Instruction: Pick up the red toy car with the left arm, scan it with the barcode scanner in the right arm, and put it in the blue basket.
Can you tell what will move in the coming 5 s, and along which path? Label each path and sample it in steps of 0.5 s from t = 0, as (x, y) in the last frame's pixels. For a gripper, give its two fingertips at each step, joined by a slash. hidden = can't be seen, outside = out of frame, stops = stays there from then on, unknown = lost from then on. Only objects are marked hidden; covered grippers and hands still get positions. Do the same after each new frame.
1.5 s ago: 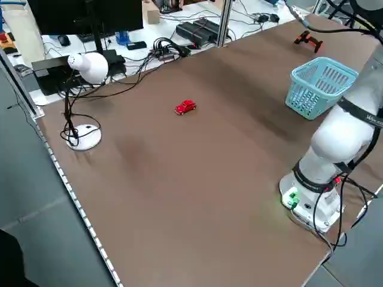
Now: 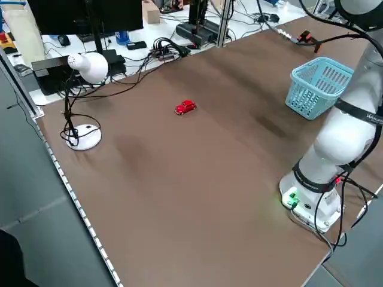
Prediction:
red toy car: (186, 108) (186, 108) (186, 108) (186, 108) (186, 108) (186, 108) (186, 107) (190, 99) (201, 80) (215, 62) (240, 48)
left gripper: (193, 29)/(199, 34) (189, 51)/(195, 58) (185, 73)/(192, 81) (181, 92)/(188, 101) (182, 97)/(188, 105) (183, 102)/(188, 108) (184, 105)/(188, 110) (188, 97)/(191, 103) (199, 78)/(203, 84) (213, 61)/(218, 66) (238, 46)/(243, 51)

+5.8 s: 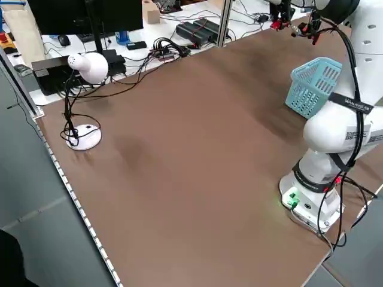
red toy car: (280, 25) (281, 25) (281, 26) (284, 25) (288, 21) (289, 21) (290, 22) (294, 25) (305, 30) (318, 43) (335, 65)
black and orange barcode scanner: (307, 32) (309, 25) (312, 17) (314, 11) (318, 8) (320, 7) (320, 6) (322, 6) (327, 7) (326, 7) (318, 6)
left gripper: (277, 23)/(284, 27) (278, 24)/(284, 28) (278, 25)/(285, 28) (280, 23)/(287, 27) (285, 19)/(292, 23) (286, 19)/(293, 23) (287, 20)/(294, 24) (291, 23)/(298, 27) (301, 29)/(309, 33) (314, 41)/(321, 45) (331, 63)/(338, 68)
right gripper: (308, 29)/(314, 32) (310, 21)/(316, 24) (312, 14)/(318, 17) (314, 8)/(320, 11) (318, 5)/(324, 8) (320, 4)/(326, 7) (320, 3)/(326, 6) (322, 3)/(328, 6) (327, 4)/(333, 7) (326, 4)/(332, 7) (318, 3)/(324, 6)

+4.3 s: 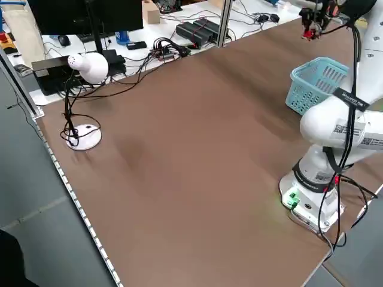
red toy car: (311, 34) (328, 56) (335, 73) (326, 82) (319, 87) (312, 92) (310, 93) stops
black and orange barcode scanner: (329, 8) (321, 6) (313, 10) (307, 22) (305, 27) (303, 32) stops
left gripper: (308, 32)/(315, 36) (324, 54)/(331, 59) (331, 71)/(338, 76) (322, 80)/(329, 85) (316, 84)/(324, 89) (311, 88)/(318, 93) (311, 78)/(320, 85) (313, 66)/(323, 74) (301, 49)/(313, 59) (271, 28)/(282, 36) (246, 11)/(258, 18)
right gripper: (329, 5)/(335, 8) (321, 3)/(327, 6) (314, 7)/(320, 10) (308, 19)/(314, 22) (306, 23)/(312, 26) (304, 28)/(310, 31) (304, 28)/(311, 31) (304, 26)/(313, 30) (304, 25)/(314, 29) outside outside

